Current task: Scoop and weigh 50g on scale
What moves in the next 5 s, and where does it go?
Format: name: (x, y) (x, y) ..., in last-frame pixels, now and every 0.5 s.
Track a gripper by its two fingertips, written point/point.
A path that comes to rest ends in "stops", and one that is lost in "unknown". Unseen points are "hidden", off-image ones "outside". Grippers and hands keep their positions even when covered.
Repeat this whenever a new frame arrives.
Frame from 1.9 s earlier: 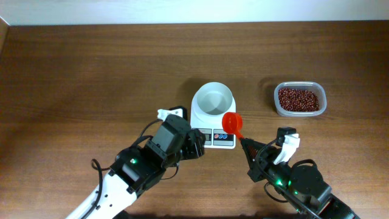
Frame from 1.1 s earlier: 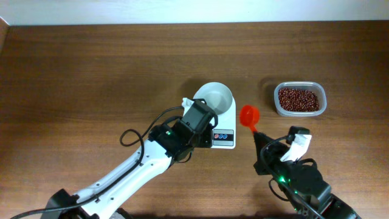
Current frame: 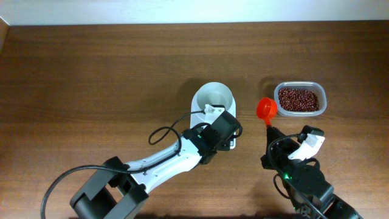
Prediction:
red measuring scoop: (267, 112) (267, 112) (267, 112) (267, 112) (267, 112) (272, 111) (283, 109) (297, 107) (297, 108) (293, 109) (291, 110)
robot's left gripper: (219, 133)/(219, 133) (217, 135)/(217, 135) (218, 135)/(218, 135) (218, 135)/(218, 135) (215, 137)/(215, 137) (204, 128)/(204, 128) (204, 129)/(204, 129) (177, 111)/(177, 111) (181, 119)/(181, 119) (211, 134)/(211, 134) (214, 135)/(214, 135)
robot's right gripper: (270, 128)/(270, 128) (270, 128)/(270, 128) (270, 128)/(270, 128) (270, 128)/(270, 128) (270, 128)/(270, 128) (274, 127)/(274, 127) (282, 125)/(282, 125) (295, 124)/(295, 124) (295, 124)/(295, 124) (290, 126)/(291, 126) (289, 127)/(289, 127)

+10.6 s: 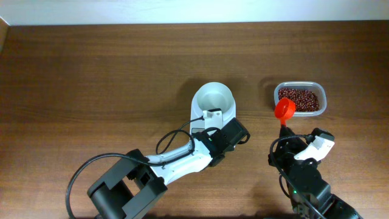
red measuring scoop: (284, 113) (282, 113) (280, 113) (280, 113) (280, 113) (280, 113) (280, 113) (280, 113) (279, 113) (278, 115) (271, 119)
robot's left gripper: (218, 135)/(218, 135) (218, 135)/(218, 135) (217, 136)/(217, 136) (219, 133)/(219, 133) (219, 132)/(219, 132) (219, 133)/(219, 133) (219, 133)/(219, 133) (218, 134)/(218, 134) (218, 135)/(218, 135) (192, 131)/(208, 131) (157, 122)/(190, 134)

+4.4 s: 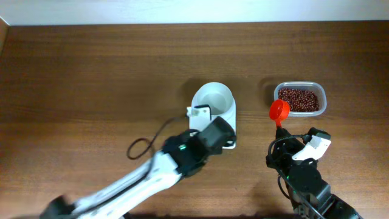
red measuring scoop: (279, 114) (272, 118) (265, 123) (326, 101) (302, 99) (273, 118) stops
robot's left gripper: (204, 136)/(211, 135) (157, 125)/(191, 133) (137, 101)/(170, 119) (92, 92)/(132, 101) (103, 93)/(138, 102) (182, 132)/(182, 132) (208, 133)/(208, 133) (210, 133)/(210, 133) (216, 131)/(216, 131) (217, 135)/(217, 135) (218, 135)/(218, 135)
robot's right gripper: (280, 129)/(280, 129) (279, 130)/(280, 130) (268, 138)/(268, 138) (318, 117)/(318, 117) (302, 114)/(302, 114) (272, 133)/(272, 133) (280, 131)/(280, 131) stops

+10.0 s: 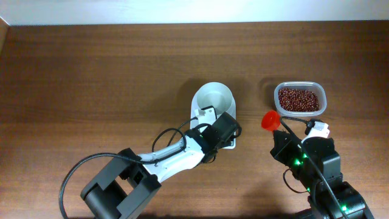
red measuring scoop: (272, 123) (271, 123) (271, 123) (267, 126) (270, 129) (277, 129) stops
robot's left gripper: (217, 135)/(217, 135) (217, 142)/(217, 142) (149, 132)/(181, 131) (130, 111)/(161, 130) (154, 110)/(170, 142) (152, 122)/(166, 154) (151, 124)/(165, 156) (151, 123)/(165, 155) (153, 124)/(166, 154) (153, 122)/(166, 152) (153, 119)/(166, 149)
robot's right gripper: (277, 133)/(277, 133) (276, 133)/(277, 133) (277, 133)/(277, 133) (276, 134)/(276, 134) (271, 147)/(271, 147) (286, 141)/(286, 141) stops

